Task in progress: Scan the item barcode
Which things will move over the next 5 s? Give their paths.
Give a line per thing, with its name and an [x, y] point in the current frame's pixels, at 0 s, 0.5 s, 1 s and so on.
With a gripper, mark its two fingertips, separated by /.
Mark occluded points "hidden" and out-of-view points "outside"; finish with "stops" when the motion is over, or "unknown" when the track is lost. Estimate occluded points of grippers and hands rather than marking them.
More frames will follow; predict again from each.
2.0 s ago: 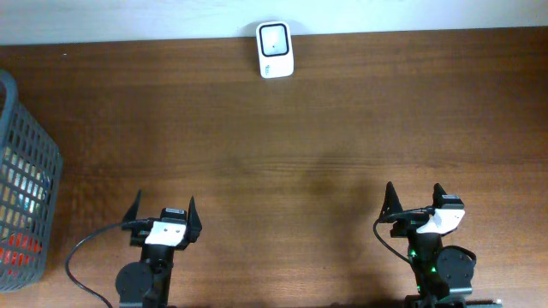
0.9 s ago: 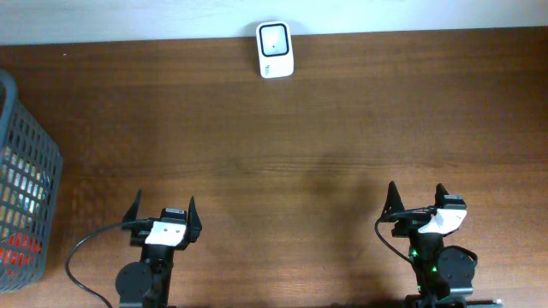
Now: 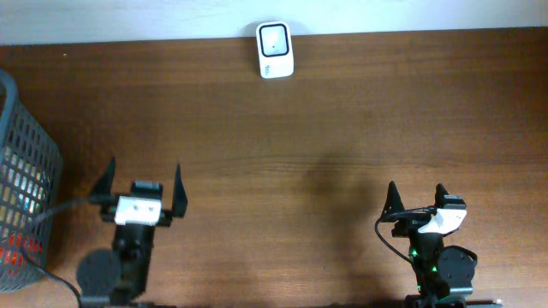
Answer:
orange spaghetti packet: [14, 197] [14, 197] [14, 197] [14, 197] [14, 197] [14, 197] [35, 166] [70, 114] [129, 87] [260, 148] [289, 159]
robot's left gripper: [115, 158]/[174, 166] [120, 40]/[179, 62] [65, 42]/[126, 39] outside outside outside/[12, 192] outside outside [139, 77]/[145, 75] [268, 151]/[273, 150] [238, 109]/[280, 106]

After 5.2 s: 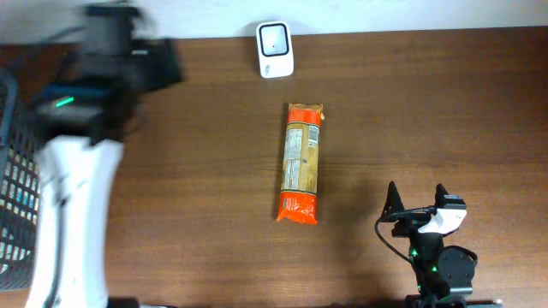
robot's left gripper: [111, 67]/[165, 52] outside outside outside outside outside outside [234, 121]/[237, 120] [245, 141]/[282, 138] [9, 46]/[66, 18] outside

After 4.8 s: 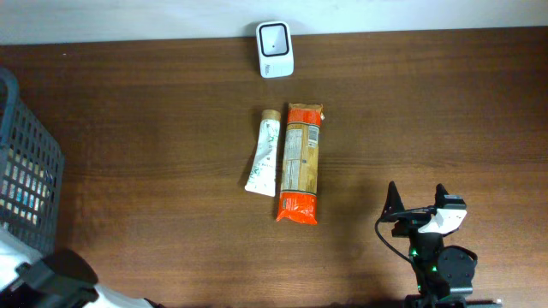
pale yellow snack bag: [19, 188] [19, 188] [15, 190] [3, 180] [33, 94] [216, 141] [224, 157] stops
robot's left gripper: outside outside/[13, 152] [11, 183]/[18, 173] outside [34, 78]/[36, 77] [216, 145]/[218, 145] [200, 119]/[240, 120] outside outside outside/[10, 220] outside

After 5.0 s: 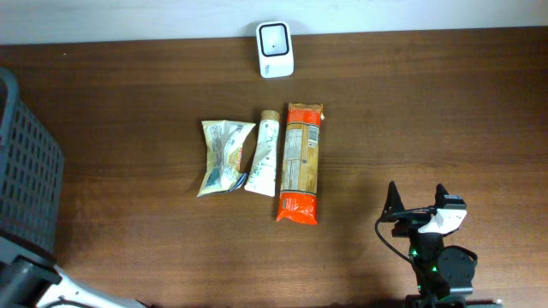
small teal tissue pack: hidden [46, 74] hidden [191, 155] [191, 155] [191, 155] [191, 155] [191, 155] [188, 154] [180, 152] [180, 152]
crumpled teal pouch: hidden hidden hidden hidden hidden hidden hidden hidden [160, 110] [198, 168] [198, 168]
robot's left gripper: outside [63, 95]/[73, 90] [187, 162]/[196, 160] [95, 83]/[147, 72] outside outside outside outside [208, 144]/[210, 143] [151, 97]/[199, 94] outside

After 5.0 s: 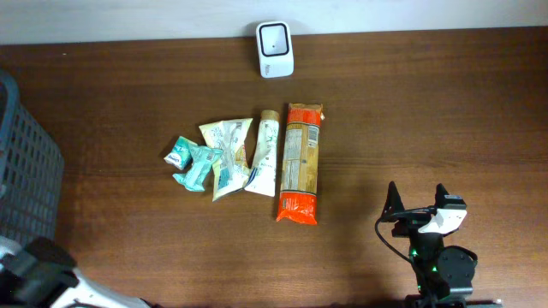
robot's left gripper: outside outside outside outside [199, 111]/[199, 111] [201, 148]/[240, 146] [51, 89]/[118, 82] outside/[65, 94] stops
robot's right gripper: [393, 183]/[436, 185] [393, 183]/[436, 185] [393, 183]/[436, 185] [393, 183]/[436, 185] [393, 183]/[436, 185] [393, 183]/[436, 185] [393, 183]/[436, 185] [393, 183]/[436, 185] [376, 183]/[416, 171] [352, 129]/[387, 124] [310, 159]/[332, 167]

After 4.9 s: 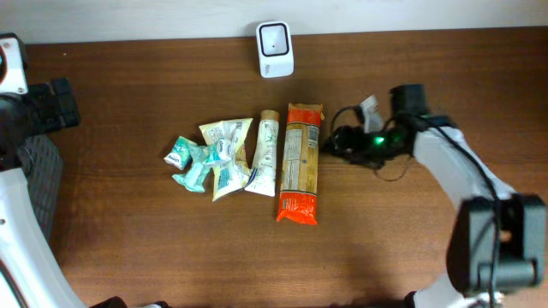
orange spaghetti packet: [301, 163] [301, 163] [326, 166] [346, 152] [359, 154] [359, 154] [339, 151] [378, 154] [356, 163] [355, 165] [342, 156]
robot's right gripper: [318, 149]/[341, 157] [294, 173]/[312, 182] [329, 173]/[330, 173] [344, 165]/[352, 163] [346, 154]/[380, 155] [358, 173]/[379, 175] [341, 168]/[346, 169] [377, 165]/[378, 165] [334, 188]/[352, 181] [337, 198]/[363, 197] [353, 191]/[355, 190]

